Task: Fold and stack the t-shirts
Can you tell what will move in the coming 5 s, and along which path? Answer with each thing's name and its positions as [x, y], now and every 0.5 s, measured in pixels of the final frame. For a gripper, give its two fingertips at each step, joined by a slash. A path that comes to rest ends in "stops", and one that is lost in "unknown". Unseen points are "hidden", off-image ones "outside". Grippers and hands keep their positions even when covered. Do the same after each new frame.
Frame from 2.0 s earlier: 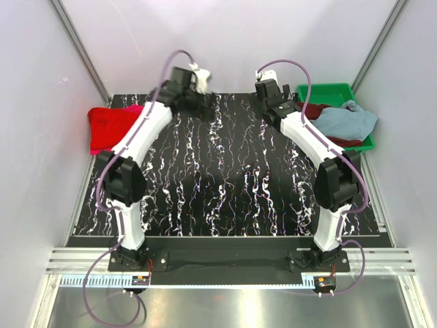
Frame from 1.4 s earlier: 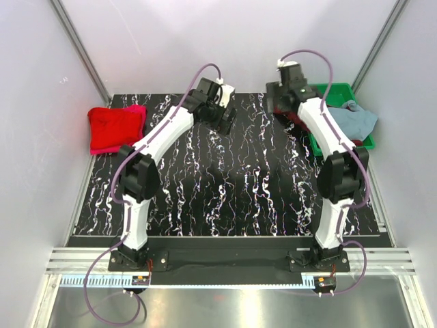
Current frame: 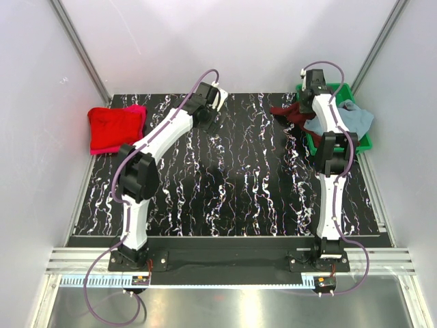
maroon t-shirt: [315, 124] [309, 114] [280, 106] [224, 118] [219, 154] [221, 164] stops
light blue t-shirt: [341, 121] [339, 119] [336, 117] [333, 115] [332, 114] [332, 114] [335, 116] [337, 117] stops
left gripper: [212, 134]/[221, 122] [207, 126]/[216, 112] [196, 111]/[205, 94] [179, 102]/[189, 85] [176, 105]/[187, 88] [186, 127]/[196, 111] [195, 131]/[204, 114] [197, 132]/[207, 114] [195, 131]/[205, 114] [182, 147]/[189, 131] [183, 150]/[185, 133]
right gripper: [299, 112]/[307, 112] [301, 95]/[304, 95] [285, 77]/[287, 79] [241, 84]/[243, 86] [249, 124]/[259, 127] [266, 126]/[279, 128] [279, 122]/[291, 127] [285, 116]/[295, 122] [282, 99]/[291, 106] [249, 119]/[260, 123] [225, 137]/[236, 137]

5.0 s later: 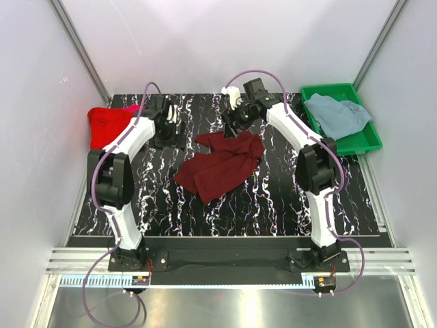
maroon t-shirt: [221, 164] [221, 164] [221, 160] [226, 110] [230, 124] [234, 152] [236, 167] [236, 167] [236, 167] [236, 166] [232, 155]
left gripper: [183, 150]/[185, 133] [185, 157]/[183, 139] [187, 156]/[184, 139] [188, 143]/[184, 126] [188, 140]/[186, 123] [189, 138]/[187, 121] [189, 137]/[187, 120] [186, 136]/[184, 119] stops
right gripper: [225, 137]/[236, 137] [225, 144]/[232, 146] [229, 136]/[233, 136] [227, 85]/[230, 87] [226, 96]/[233, 98] [226, 121]/[236, 121] [220, 138]/[234, 140] [204, 145]/[223, 151] [208, 159]/[227, 167] [226, 155]/[230, 156] [224, 116]/[227, 117]

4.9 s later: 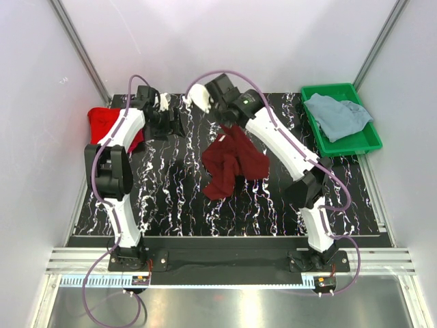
maroon t-shirt: [233, 159] [228, 136] [250, 119] [250, 89] [236, 111] [243, 128] [246, 136] [240, 148] [236, 154] stops
left gripper: [185, 136]/[181, 119] [186, 129]/[180, 111] [185, 124]/[181, 106] [180, 122]/[176, 105] [180, 122]/[175, 105] [176, 122]/[172, 105] [168, 118]/[165, 100] [172, 124]/[168, 107] [180, 141]/[177, 123] [187, 165]/[187, 148] [194, 170]/[197, 160]
right gripper: [224, 124]/[227, 125] [224, 80]/[227, 82] [264, 59]/[267, 61] [245, 7]/[247, 9] [260, 5]/[262, 8] [263, 32]/[265, 34] [225, 65]/[228, 68] [209, 107]/[218, 109] [215, 119]/[228, 121] [228, 107]/[241, 111] [231, 114]/[244, 118]

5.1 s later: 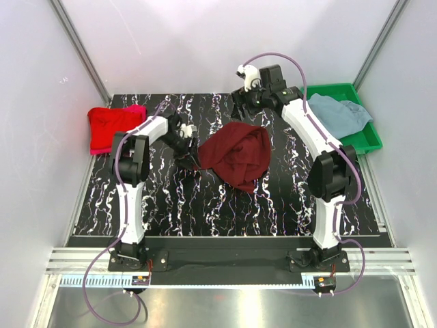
maroon t-shirt: [236, 154] [237, 154] [235, 154] [233, 153] [235, 141] [240, 102] [226, 113] [218, 134] [223, 134] stops
left gripper: [196, 170]/[199, 163] [197, 167]/[199, 165] [186, 161]/[188, 159] [171, 149]/[172, 146] [164, 133]/[165, 131] [152, 89]/[153, 87] [144, 84]/[145, 81] [152, 100]/[153, 98] [164, 106]/[166, 104] [172, 111]/[174, 109] [176, 110]/[178, 108]
right gripper: [232, 117]/[244, 120] [255, 120]/[265, 122] [253, 131]/[264, 133] [257, 136]/[264, 137] [265, 121]/[267, 122] [270, 81]/[272, 83] [263, 91]/[265, 93] [254, 111]/[256, 112] [258, 113]/[263, 115] [251, 119]/[261, 120] [228, 131]/[239, 134]

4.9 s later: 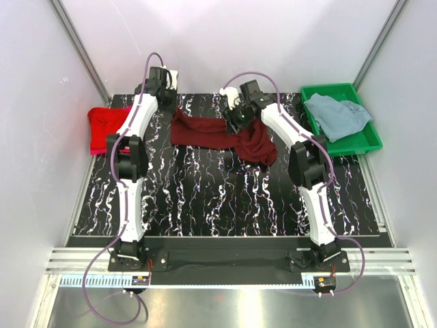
maroon t-shirt: [225, 136] [225, 136] [225, 136] [225, 136] [225, 135] [218, 102] [224, 101] [216, 111] [225, 120] [229, 98] [231, 90]
left gripper: [175, 110]/[178, 108] [176, 108]/[178, 106] [176, 108]/[178, 106] [176, 108]/[178, 106] [173, 104]/[175, 102] [137, 54]/[139, 51] [112, 53]/[114, 50] [100, 37]/[101, 33] [148, 69]/[148, 66] [145, 59]/[146, 57] [129, 55]/[130, 52]
right gripper: [227, 130]/[238, 133] [234, 134]/[242, 135] [238, 133]/[245, 134] [242, 132]/[245, 133] [246, 122]/[249, 123] [283, 60]/[285, 63] [332, 48]/[334, 51] [335, 28]/[337, 31] [302, 41]/[304, 44] [305, 40]/[307, 43] [327, 55]/[329, 58]

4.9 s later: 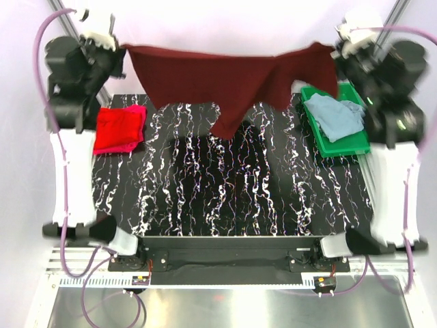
maroon t-shirt: [232, 82] [227, 112] [225, 131] [236, 113] [244, 112] [235, 166] [227, 174] [226, 179] stops
left gripper: [124, 49]/[126, 46] [141, 74]/[142, 71] [157, 95]/[157, 92] [144, 88]/[144, 86] [133, 99]/[134, 96] [144, 170]/[146, 167] [149, 174]/[150, 171] [156, 166]/[152, 154] [164, 163]/[158, 146] [166, 170]/[167, 159] [163, 177]/[172, 174]
right gripper: [332, 49]/[333, 52] [314, 75]/[316, 77] [299, 91]/[301, 93] [315, 87]/[317, 90] [325, 101]/[327, 103] [308, 161]/[311, 163] [301, 172]/[304, 174] [292, 154]/[305, 157] [277, 137]/[291, 140] [252, 139]/[267, 137] [249, 148]/[264, 147]

